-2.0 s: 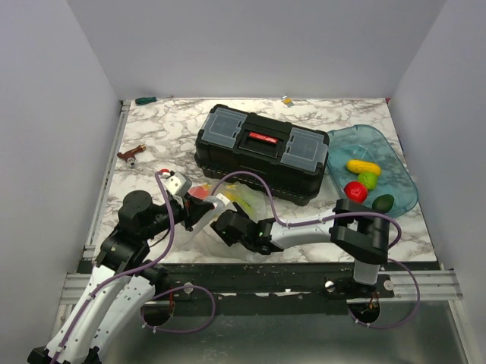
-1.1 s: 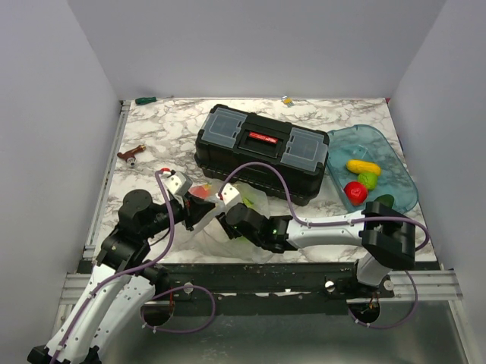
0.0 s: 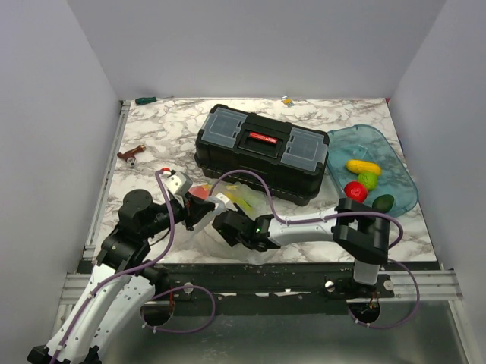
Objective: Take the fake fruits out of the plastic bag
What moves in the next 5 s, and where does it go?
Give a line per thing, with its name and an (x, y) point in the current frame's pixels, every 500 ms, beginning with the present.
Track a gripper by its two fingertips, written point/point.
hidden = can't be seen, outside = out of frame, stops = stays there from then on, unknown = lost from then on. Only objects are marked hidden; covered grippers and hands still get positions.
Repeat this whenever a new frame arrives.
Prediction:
green starfruit: hidden hidden (232, 224) (263, 193) (321, 183) hidden hidden hidden (359, 200) stops
red apple: (355, 192) (355, 192) (355, 192) (355, 192) (355, 192) hidden (355, 190) (351, 182) (346, 176) (348, 180) hidden
robot's right gripper: (227, 232)/(237, 223) (222, 224)/(232, 216) (221, 216)/(231, 209) (254, 185)/(266, 180) (325, 169)/(338, 171) (365, 162)/(376, 170) (378, 180)/(386, 189) (370, 188)/(378, 197) (361, 184)/(376, 199) (349, 167)/(366, 180) (302, 164)/(318, 166)

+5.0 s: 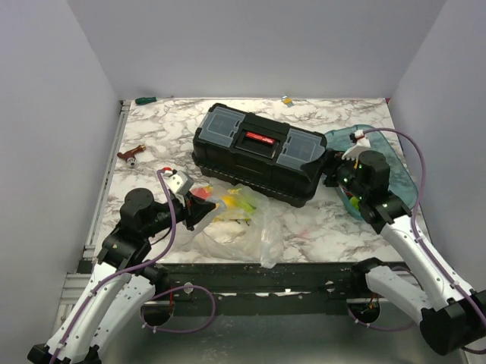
clear plastic bag: (232, 223) (225, 231) (225, 231) (225, 231) (225, 231) (225, 231) (226, 232) (226, 226) (228, 220) (230, 212) (231, 205)
black toolbox: (259, 154) (241, 157) (241, 157) (244, 154) (254, 144) stops
smooth lime-green fruit: (242, 203) (223, 218) (223, 218) (223, 218) (223, 218) (223, 218) (224, 216) (226, 215) hidden hidden hidden
yellow pear: (228, 202) (219, 206) (219, 206) (219, 206) (219, 206) (219, 206) (219, 206) (221, 205) (224, 201) (224, 193) (219, 183)
robot's right gripper: (301, 165)/(317, 166) (281, 179)/(299, 173) (236, 225)/(246, 209) (229, 222)/(251, 208) (268, 172)/(293, 171) (238, 214)/(252, 199) (223, 236)/(230, 230) (222, 230)/(229, 226) (228, 208)/(247, 204) (228, 196)/(252, 194) (233, 186)/(257, 185)

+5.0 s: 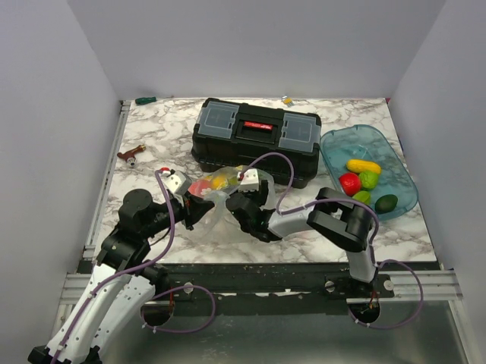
clear plastic bag: (231, 206) (232, 204) (234, 205) (236, 206) (242, 209) (244, 211) (246, 212) stops
smooth lime-green fruit: hidden hidden hidden (229, 195) (238, 188) (237, 167) (280, 153) (353, 144) hidden (341, 162) (340, 163)
yellow pear: (219, 184) (219, 185) (223, 187) (224, 186) (226, 186) (231, 189) stops
orange-pink peach: (200, 190) (200, 189) (201, 190) (201, 190) (203, 190) (209, 190) stops
robot's right gripper: (233, 187)/(258, 185) (234, 188)/(254, 187) (236, 189)/(253, 186) (218, 208)/(231, 200) (224, 198)/(234, 191) (228, 177)/(237, 168) (244, 142)/(262, 139) (337, 139)/(354, 149) (347, 157)/(361, 168) (334, 156)/(349, 165) (331, 157)/(353, 168)

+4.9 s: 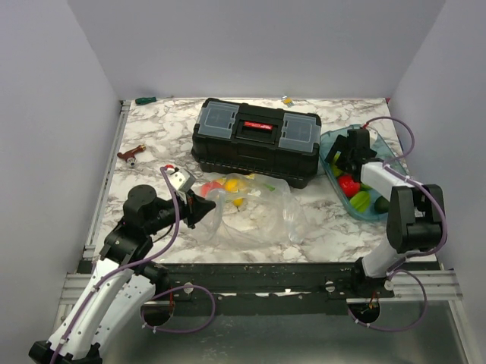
clear plastic bag: (249, 212) (249, 212) (249, 212) (248, 212) (245, 211) (241, 209) (237, 205) (235, 203) (237, 205) (244, 208) (252, 211)
yellow pear: (235, 190) (235, 190) (235, 190) (235, 190) (234, 190) (232, 189) (228, 186) (225, 184) (228, 187) (238, 196) (243, 203)
orange-pink peach: (212, 190) (212, 190) (212, 190) (212, 190) (212, 190) (211, 190) (208, 187) (205, 185) (207, 185) (215, 186) (231, 186)
robot's right gripper: (331, 158)/(352, 169) (331, 147)/(352, 157) (281, 155)/(301, 158) (231, 204)/(246, 195) (237, 214)/(248, 209) (228, 203)/(247, 199) (218, 188)/(243, 185) (219, 182)/(242, 180) (230, 184)/(247, 182) (236, 193)/(252, 189) (239, 201)/(253, 196)

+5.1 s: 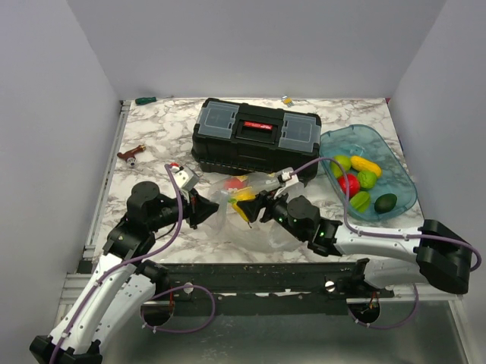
yellow pear: (244, 205) (244, 205) (261, 191) (282, 175) (318, 163) (359, 178) hidden hidden hidden hidden (385, 184)
bumpy round green fruit: (367, 179) (367, 179) (367, 179) (367, 179) (367, 179) hidden (363, 174) (362, 173) (360, 172) (358, 171) hidden
robot's right gripper: (240, 200)/(254, 195) (242, 201)/(254, 196) (239, 208)/(247, 198) (266, 172)/(279, 167) (313, 158)/(331, 163) (364, 161)/(377, 174) (377, 179)/(387, 193) (374, 175)/(389, 195) (369, 166)/(387, 186) (339, 159)/(357, 173) (294, 156)/(311, 161)

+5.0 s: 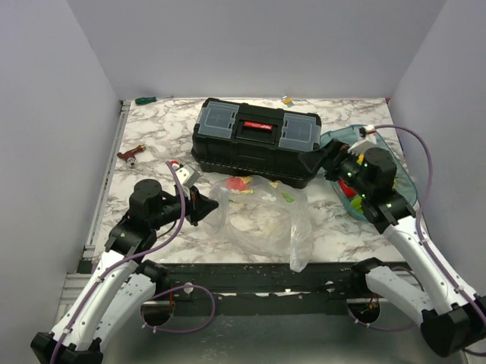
clear plastic bag: (260, 217) (260, 217) (259, 217) (254, 214) (249, 210) (244, 214) (241, 214) (238, 211) (239, 210) (242, 211) (244, 212)
orange-pink peach: (237, 185) (237, 185) (237, 185) (231, 185) (223, 186) (223, 214) (220, 224) (216, 221) hidden (242, 203) (241, 200)
robot's left gripper: (219, 203)/(219, 203) (219, 203)/(219, 203) (219, 203)/(219, 203) (221, 204)/(221, 204) (228, 208)/(228, 208) (240, 217)/(240, 217) (217, 213)/(217, 213) (220, 211)/(220, 211) (221, 212)/(221, 212) (218, 207)/(218, 207) (214, 202)/(214, 202)
robot's right gripper: (301, 153)/(318, 159) (235, 210)/(252, 198) (238, 221)/(249, 213) (242, 207)/(257, 205) (226, 195)/(245, 193) (227, 204)/(248, 199) (218, 221)/(236, 208) (206, 224)/(223, 211) (212, 212)/(228, 204) (232, 201)/(249, 196) (234, 204)/(250, 196)

